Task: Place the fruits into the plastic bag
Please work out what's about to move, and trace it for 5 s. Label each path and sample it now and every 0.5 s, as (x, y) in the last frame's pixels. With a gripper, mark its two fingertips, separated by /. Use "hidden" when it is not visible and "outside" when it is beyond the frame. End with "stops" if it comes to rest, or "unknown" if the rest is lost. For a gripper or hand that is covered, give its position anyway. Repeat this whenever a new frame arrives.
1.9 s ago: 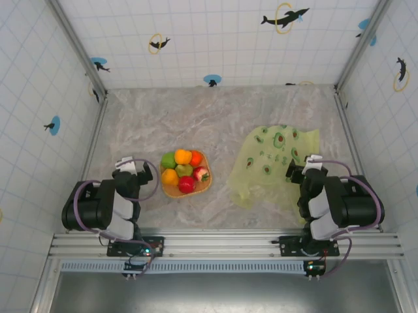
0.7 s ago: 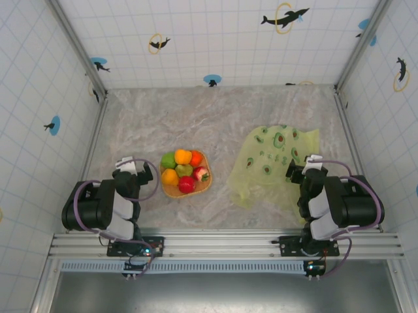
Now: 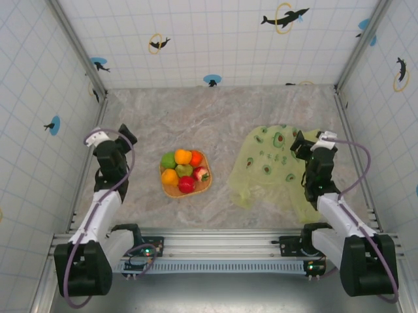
yellow-green plastic bag with avocado print: (278, 167) (278, 167) (278, 167) (271, 162) (264, 156) (264, 155) (263, 151) (260, 144) (258, 144) (258, 145) (263, 147)
robot's left gripper: (105, 140)/(124, 126) (166, 139)/(184, 134) (220, 175)/(237, 178) (231, 156)/(231, 156) (229, 142)/(229, 142) (231, 143)/(231, 143) (231, 143)/(234, 143) (205, 126)/(224, 128) (202, 136)/(225, 143) (228, 131)/(228, 131) (243, 131)/(243, 131)
robot's right gripper: (300, 132)/(323, 139) (270, 144)/(291, 147) (267, 151)/(288, 153) (263, 151)/(284, 148) (252, 165)/(270, 155) (253, 172)/(266, 162) (261, 155)/(261, 155) (275, 140)/(275, 140) (271, 136)/(271, 136) (273, 133)/(276, 133) (256, 139)/(268, 133)

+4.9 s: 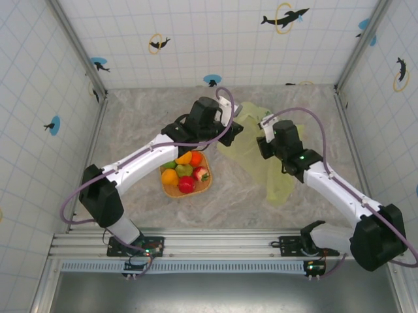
yellow-green plastic bag with avocado print: (263, 147) (262, 148) (260, 148) (265, 150) (261, 155) (261, 156) (262, 157) (262, 158) stops
robot's left gripper: (242, 129)/(242, 129) (241, 131)/(241, 131) (232, 127)/(232, 127) (216, 121)/(227, 126) (196, 125)/(216, 132) (170, 138)/(191, 140) (170, 149)/(191, 153) (174, 152)/(192, 157) (176, 152)/(193, 158) (177, 152)/(191, 157) (180, 145)/(192, 149)
robot's right gripper: (258, 139)/(269, 133) (260, 142)/(272, 135) (270, 131)/(270, 131) (272, 133)/(272, 133) (266, 136)/(266, 136) (264, 139)/(264, 139) stops

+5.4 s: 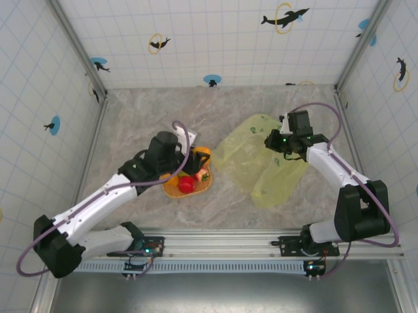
yellow-orange citrus fruit: (202, 155) (236, 172) (245, 170) (251, 166) (254, 162) (258, 157) (262, 157) (260, 164) stops
robot's left gripper: (197, 150)/(208, 156) (235, 167)/(244, 177) (241, 164)/(250, 174) (247, 158)/(256, 168) (250, 147)/(258, 158) (248, 145)/(261, 159) (242, 154)/(256, 169) (240, 168)/(252, 183) (256, 172)/(265, 184) (256, 177)/(262, 190) (192, 142)/(208, 146)
robot's right gripper: (265, 142)/(265, 142) (263, 145)/(263, 145) (263, 149)/(263, 149) (260, 149)/(260, 149) (259, 146)/(259, 146) (261, 145)/(261, 145) (265, 148)/(265, 148) (261, 150)/(261, 150) stops

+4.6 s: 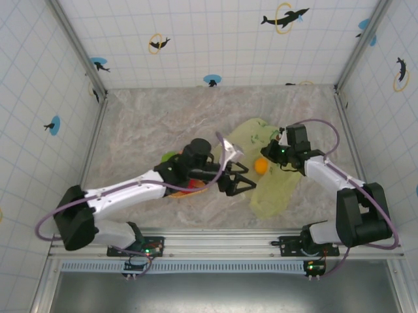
small pink peach: hidden (184, 156) (184, 156) (184, 156) (184, 156) hidden hidden (243, 166) hidden hidden hidden
robot's left gripper: (248, 172)/(255, 186) (175, 140)/(193, 141) (180, 147)/(193, 148) (183, 150)/(191, 152) (185, 150)/(188, 150) (186, 149)/(186, 149) (184, 137)/(184, 137) (241, 161)/(241, 161) (252, 163)/(252, 163) (255, 151)/(255, 151) (257, 151)/(260, 153)

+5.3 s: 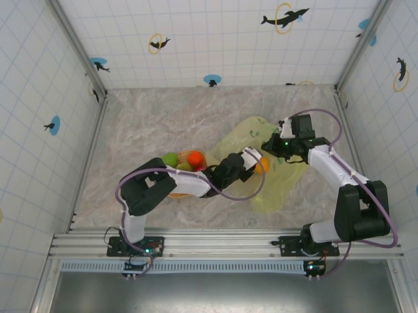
yellow-green plastic bag with avocado print: (261, 163) (261, 162) (261, 161) (261, 160) (261, 160) (264, 155) (269, 149) (267, 153) (265, 155) stops
yellow-orange citrus fruit: (262, 165) (262, 164) (262, 162) (263, 162) (263, 162) (271, 159) (285, 155) stops
small pink peach: hidden (255, 174) (255, 173) (255, 173) (255, 172) (255, 172) hidden (270, 156) stops
robot's left gripper: (251, 154)/(257, 161) (254, 158)/(261, 166) (246, 175)/(253, 185) (225, 188)/(236, 192) (236, 186)/(248, 188) (248, 184)/(248, 184) (259, 164)/(259, 164) (232, 173)/(239, 176) (202, 163)/(217, 169) (157, 144)/(177, 142) (159, 154)/(178, 152)
robot's right gripper: (261, 147)/(261, 147) (262, 145)/(262, 145) (262, 144)/(262, 144) (262, 143)/(262, 143) (262, 144)/(262, 144) (266, 145)/(266, 145) (285, 131)/(285, 131) (278, 134)/(278, 134) (276, 134)/(276, 134) stops

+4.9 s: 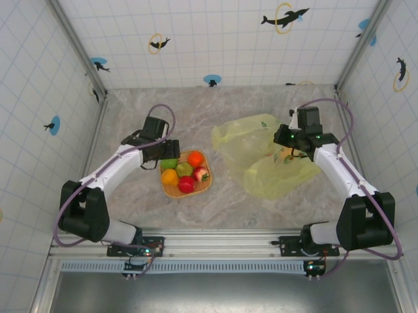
bright green fruit: (170, 160) (170, 160) (170, 160) (168, 158) (181, 150) (217, 147) (237, 158) (247, 153) (248, 154) stops
robot's left gripper: (158, 152)/(178, 150) (161, 159)/(179, 157) (163, 160)/(179, 159) (163, 159)/(176, 158) (160, 138)/(174, 136) (222, 147)/(233, 155) (237, 152)/(248, 161) (245, 142)/(257, 150) (244, 141)/(259, 150) (245, 142)/(260, 152) (232, 159)/(246, 171)
robot's right gripper: (275, 135)/(275, 135) (275, 137)/(275, 137) (275, 138)/(275, 138) (275, 138)/(275, 138) (274, 138)/(274, 138) (272, 139)/(272, 139) (270, 141)/(270, 141) (263, 139)/(263, 139) (262, 140)/(262, 140) (265, 141)/(265, 141) (266, 142)/(266, 142)

